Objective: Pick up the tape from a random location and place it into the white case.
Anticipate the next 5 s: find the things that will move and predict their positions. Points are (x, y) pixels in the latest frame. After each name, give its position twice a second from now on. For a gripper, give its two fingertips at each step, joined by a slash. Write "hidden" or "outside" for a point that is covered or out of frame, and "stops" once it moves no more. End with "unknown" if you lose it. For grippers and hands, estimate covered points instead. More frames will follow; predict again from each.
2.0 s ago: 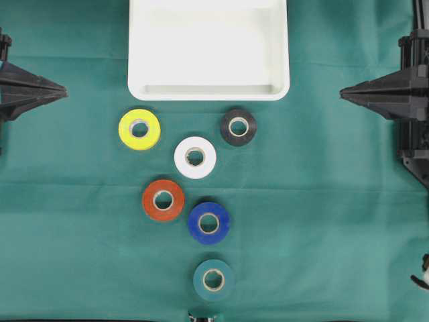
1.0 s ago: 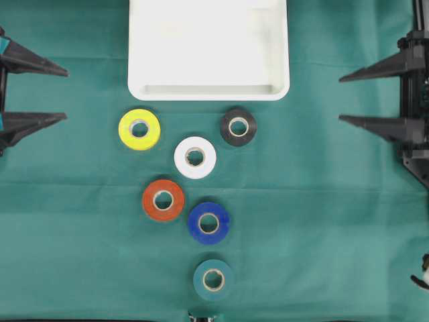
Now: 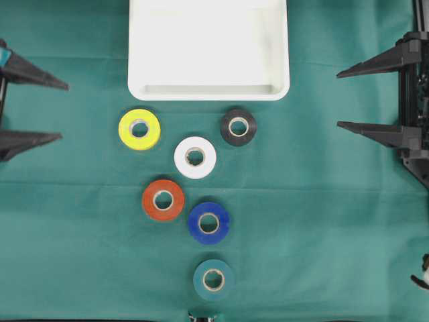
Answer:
robot's left gripper: (71, 84)/(60, 146) (65, 130)/(42, 192) (66, 131)/(43, 192) (96, 141)/(73, 202) (166, 163)/(145, 225) (229, 182)/(209, 246) (239, 180)/(220, 243) (242, 183)/(225, 240) (234, 177)/(218, 231) stops
robot's right gripper: (344, 131)/(341, 69) (344, 131)/(341, 70) (343, 131)/(340, 70) (339, 131)/(336, 70) (339, 132)/(336, 71) (339, 132)/(336, 71) (339, 133)/(336, 72) (338, 133)/(335, 73) stops

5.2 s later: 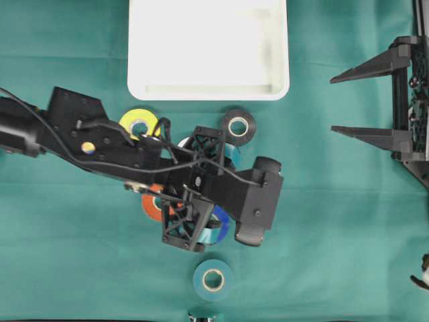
blue tape roll: (208, 223) (208, 223) (208, 223) (208, 223) (208, 223) (208, 223) (208, 223) (208, 222) (207, 221) (204, 213) (202, 209)
robot's left gripper: (234, 178)/(218, 230) (233, 183)/(219, 230) (225, 185)/(212, 228) (224, 187)/(212, 229) (224, 189)/(212, 227) (217, 204)/(215, 214) (215, 203)/(212, 213) (217, 200)/(213, 211) (217, 196)/(213, 208) (212, 182)/(208, 196) (211, 180)/(206, 194)

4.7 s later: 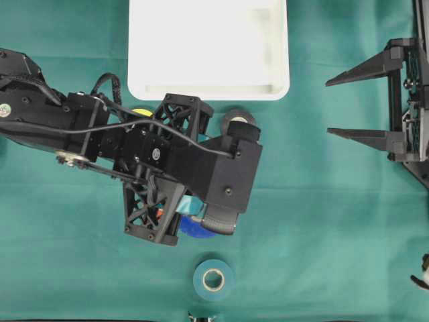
blue tape roll: (202, 209) (202, 209) (204, 197) (209, 169) (212, 127) (207, 38) (201, 4) (200, 0) (200, 3) (201, 17) (199, 33)
robot's left gripper: (211, 180)/(207, 195) (210, 180)/(206, 194) (210, 180)/(206, 194) (211, 177)/(207, 192) (216, 101)/(214, 115) (206, 5)/(208, 18) outside outside outside outside/(203, 8) (203, 18)/(206, 27)

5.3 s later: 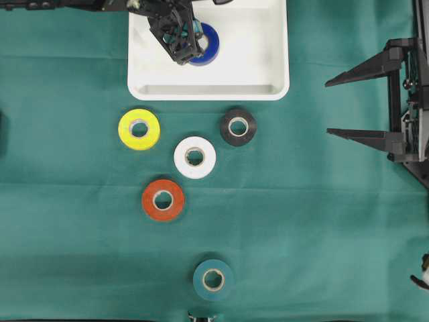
blue tape roll: (198, 44) (198, 47) (198, 47) (199, 55) stops
robot's left gripper: (197, 26)/(200, 35) (197, 29)/(200, 38) (196, 27)/(201, 39) (191, 13)/(206, 52) (189, 5)/(204, 46) outside/(202, 20) outside outside (187, 2)/(195, 59) (199, 54)/(198, 113) (162, 53)/(161, 113)

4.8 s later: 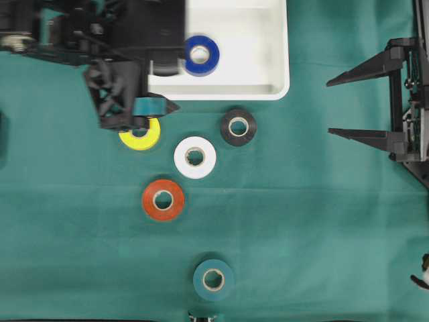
robot's left gripper: (177, 55)/(176, 114) (121, 46)/(119, 109) (94, 58)/(93, 117) (86, 73)/(85, 127) stops
robot's right gripper: (333, 138)/(330, 79) (336, 137)/(332, 78) (336, 137)/(332, 79) (335, 140)/(331, 84) (333, 141)/(330, 84) (335, 147)/(330, 91) (336, 153)/(329, 97) (317, 155)/(311, 99) (275, 154)/(270, 98) (233, 144)/(231, 89) (233, 145)/(231, 91)

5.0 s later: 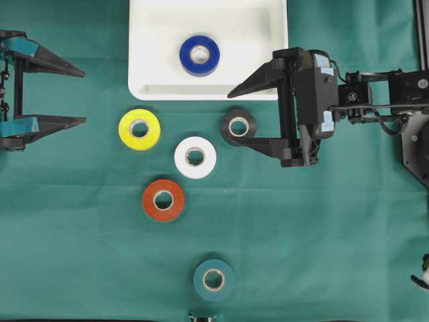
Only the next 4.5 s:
robot's right gripper: (233, 145)/(231, 91) (234, 148)/(234, 97) (239, 150)/(240, 102) (243, 150)/(244, 101) (243, 149)/(244, 101) (240, 151)/(242, 103) (238, 155)/(242, 112) (234, 158)/(238, 117) (234, 160)/(238, 119) (234, 156)/(237, 123)

